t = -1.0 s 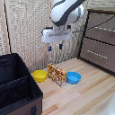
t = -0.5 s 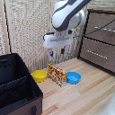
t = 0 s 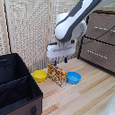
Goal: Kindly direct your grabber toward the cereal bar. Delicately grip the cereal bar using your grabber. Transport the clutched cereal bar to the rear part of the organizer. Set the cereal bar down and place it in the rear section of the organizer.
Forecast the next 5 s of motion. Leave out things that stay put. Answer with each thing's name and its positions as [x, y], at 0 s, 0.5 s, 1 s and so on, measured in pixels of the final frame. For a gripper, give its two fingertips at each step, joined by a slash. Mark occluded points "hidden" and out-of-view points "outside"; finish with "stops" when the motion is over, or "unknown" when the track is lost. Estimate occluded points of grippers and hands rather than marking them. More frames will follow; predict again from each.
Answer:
yellow cereal bar box: [57, 75] [57, 75] [57, 75] [57, 75] [58, 72] [59, 64] [58, 55] [57, 44] [54, 36] [49, 34] [42, 35]
gripper: [67, 62]/[57, 64] [65, 68]/[56, 70] [62, 70]/[55, 73] [62, 72]/[56, 74] [60, 73]/[58, 74] [61, 65]/[59, 66] [61, 51]/[58, 52] [59, 41]/[56, 41] [56, 32]/[53, 32] [49, 33]/[46, 32] [41, 37]/[37, 37]

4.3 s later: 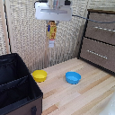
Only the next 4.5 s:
yellow cereal bar box: [52, 34] [45, 35] [38, 36] [31, 36] [26, 33] [19, 38] [12, 46] [10, 51] [7, 56] [5, 61]
gripper: [53, 31]/[50, 31] [44, 35]/[41, 35] [37, 38]/[34, 38] [34, 33]/[30, 32] [28, 30]/[25, 29] [20, 36]/[18, 34] [12, 43]/[9, 42] [2, 48]/outside outside [0, 61]/outside

